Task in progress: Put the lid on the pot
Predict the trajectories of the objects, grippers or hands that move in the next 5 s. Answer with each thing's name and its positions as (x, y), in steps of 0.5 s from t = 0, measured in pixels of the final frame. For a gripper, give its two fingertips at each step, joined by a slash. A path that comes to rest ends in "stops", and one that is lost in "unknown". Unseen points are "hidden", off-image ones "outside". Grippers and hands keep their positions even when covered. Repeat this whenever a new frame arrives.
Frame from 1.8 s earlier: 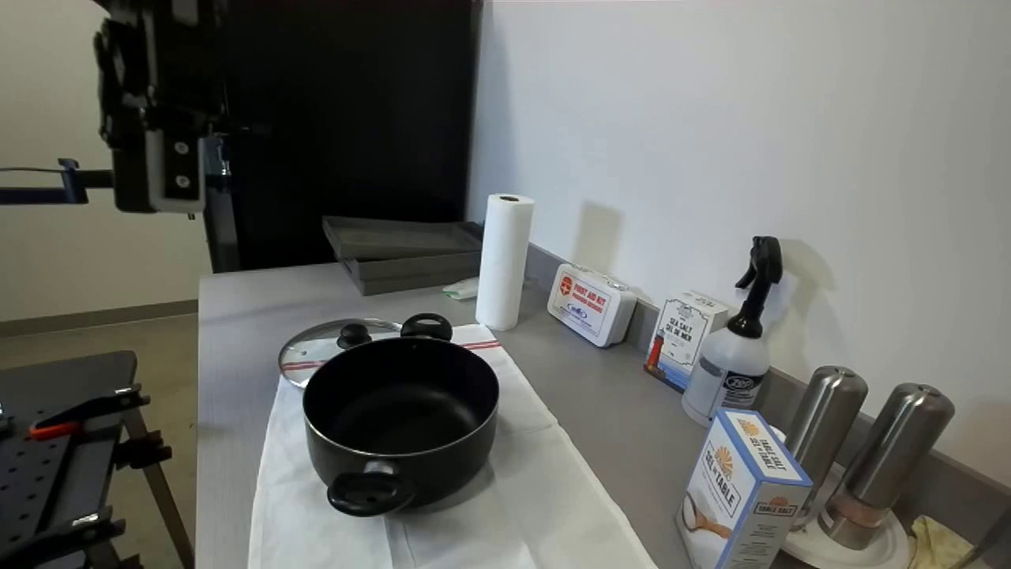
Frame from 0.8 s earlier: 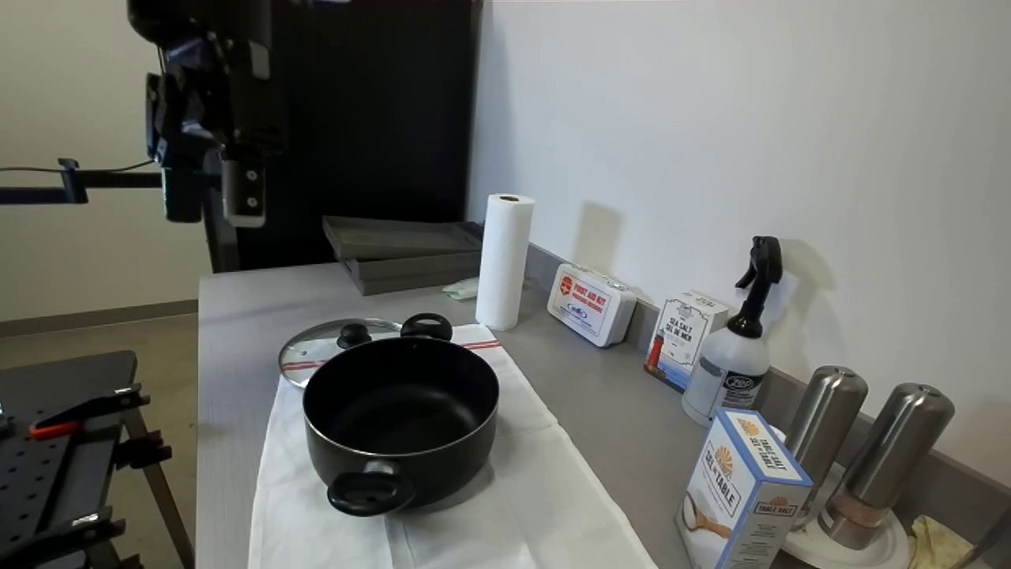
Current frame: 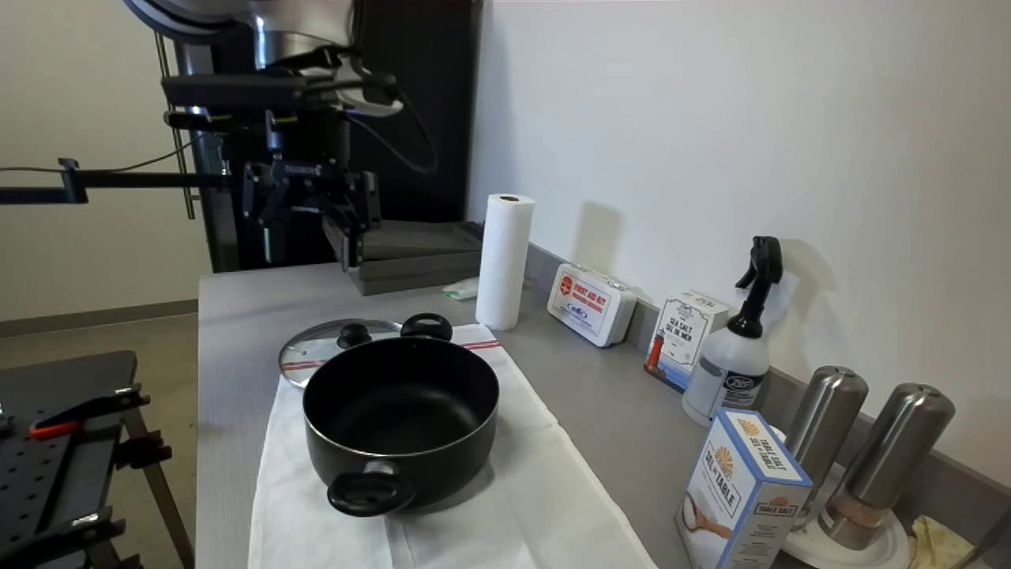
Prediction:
glass lid with black knob: (349, 354) (349, 354) (349, 354) (349, 354) (349, 354) (349, 354) (349, 354) (349, 349) (348, 340) (348, 332) (340, 310)
gripper: (351, 273)/(281, 265) (380, 292)/(315, 288) (397, 301)/(339, 301) (398, 308)/(345, 311) (383, 318)/(331, 321) (376, 326)/(325, 331) (373, 330)/(326, 335) (366, 335)/(340, 338) (367, 333)/(340, 337) (368, 316)/(342, 320) (358, 289)/(331, 293)

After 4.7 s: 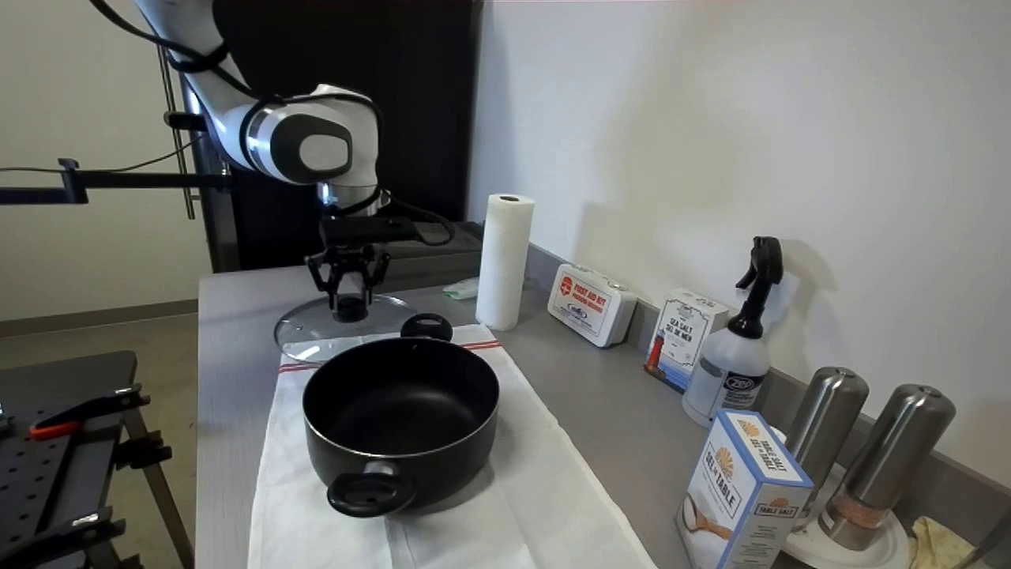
glass lid with black knob: (348, 329) (342, 308) (351, 305) (363, 308) (381, 326) (398, 343) (406, 359) (407, 374) (409, 389) stops
gripper: (365, 307)/(339, 311) (355, 281)/(328, 284) (358, 275)/(329, 278) (388, 280)/(356, 282) (414, 294)/(380, 294) (426, 316)/(389, 313) (427, 344)/(390, 338) (428, 365)/(393, 358) stops

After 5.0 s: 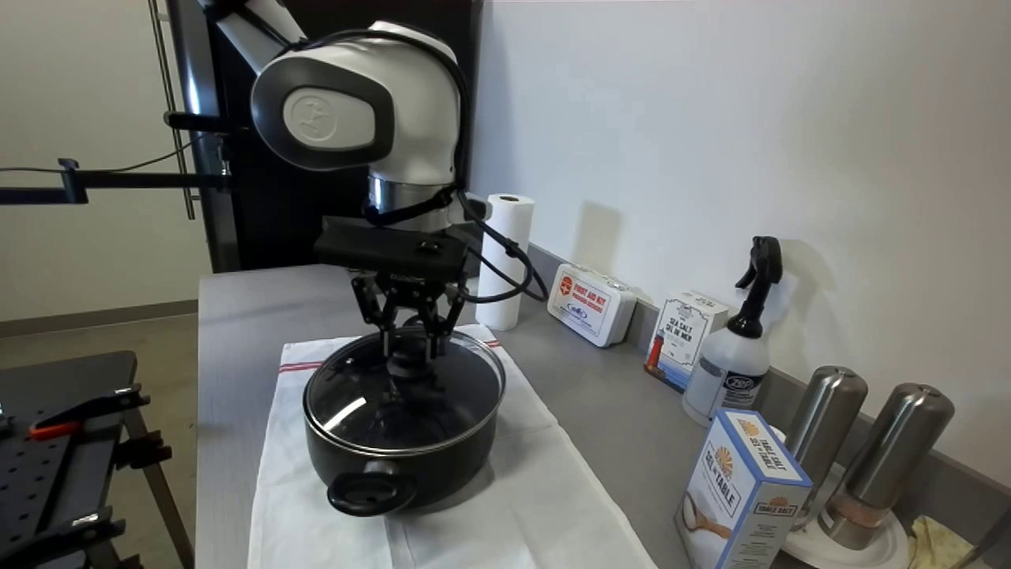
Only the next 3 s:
gripper: (428, 362)/(393, 357) (423, 365)/(387, 359) (422, 366)/(386, 362) (421, 366)/(386, 361) (418, 366)/(384, 359) (421, 366)/(380, 358) (439, 349)/(373, 338)

